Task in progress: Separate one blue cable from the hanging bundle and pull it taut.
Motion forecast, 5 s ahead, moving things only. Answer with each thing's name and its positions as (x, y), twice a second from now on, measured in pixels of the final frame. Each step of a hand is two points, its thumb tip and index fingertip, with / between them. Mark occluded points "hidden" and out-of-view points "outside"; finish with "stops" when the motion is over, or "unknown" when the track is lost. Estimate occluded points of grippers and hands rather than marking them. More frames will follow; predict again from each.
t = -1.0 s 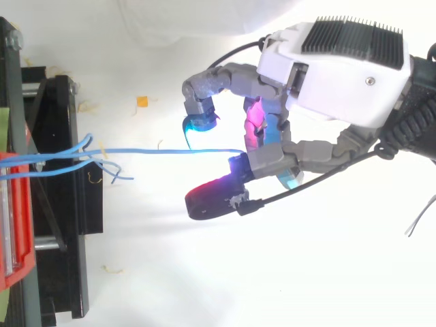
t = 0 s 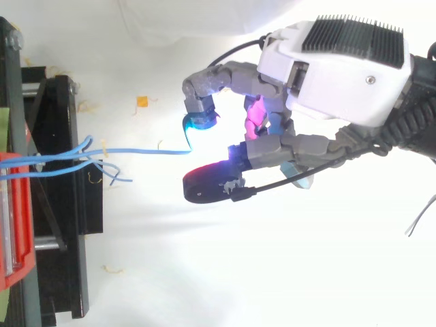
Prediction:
blue cable: (123, 151) (123, 148) (126, 151) (131, 160) (134, 160) (133, 151) (132, 152) (131, 160) (129, 166) (127, 169) (128, 174)
robot hand: (188, 177)/(198, 152) (185, 174)/(196, 150) (188, 173)/(198, 151) (199, 176)/(208, 156) (204, 178)/(213, 159) (199, 180)/(209, 158) (196, 189)/(206, 165) (195, 203)/(205, 177) (193, 217)/(203, 189) (189, 228)/(199, 199) (192, 232)/(202, 204)

